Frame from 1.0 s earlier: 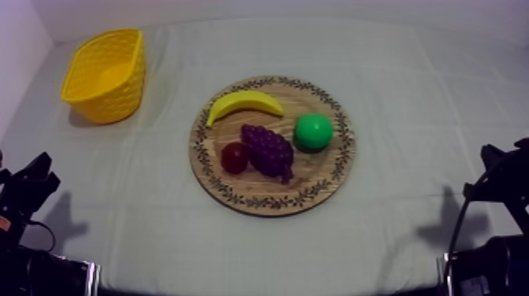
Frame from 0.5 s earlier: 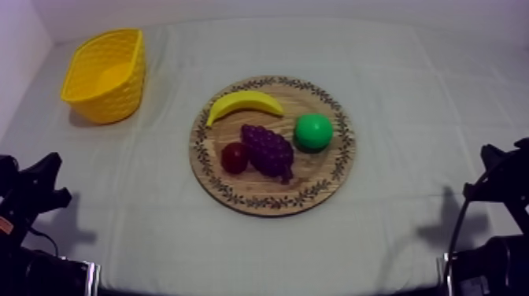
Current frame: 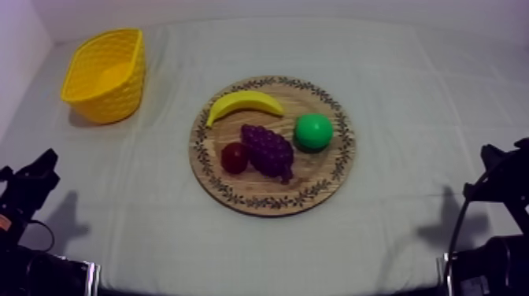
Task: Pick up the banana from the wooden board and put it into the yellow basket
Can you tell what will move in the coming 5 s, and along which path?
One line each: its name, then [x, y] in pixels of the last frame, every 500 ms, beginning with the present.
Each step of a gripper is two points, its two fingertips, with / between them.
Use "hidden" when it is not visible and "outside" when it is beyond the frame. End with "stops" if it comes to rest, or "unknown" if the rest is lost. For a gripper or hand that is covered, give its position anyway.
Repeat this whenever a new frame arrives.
robot's left gripper: [55, 154]/[55, 154] [35, 78]/[35, 78] outside outside [190, 22]/[190, 22] [189, 48]/[209, 67] [207, 70]/[233, 94] [210, 74]/[235, 98] [211, 83]/[234, 105] [221, 92]/[242, 113] [232, 100]/[250, 118]

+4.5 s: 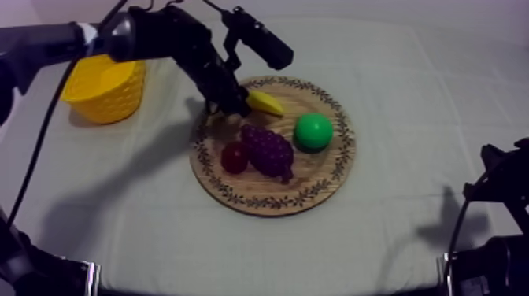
yellow banana: [245, 103] [247, 104] [250, 104] [197, 90] [145, 77] [93, 63] [100, 69] [108, 77] stops
robot's left gripper: [221, 92]/[242, 113] [232, 100]/[250, 118] [235, 105]/[247, 115] [193, 45]/[207, 54] [105, 26]/[120, 30] [86, 63]/[101, 65] [97, 76]/[111, 76] [94, 77]/[113, 77] [102, 75]/[111, 75] [83, 87]/[83, 87] [63, 138]/[63, 138]

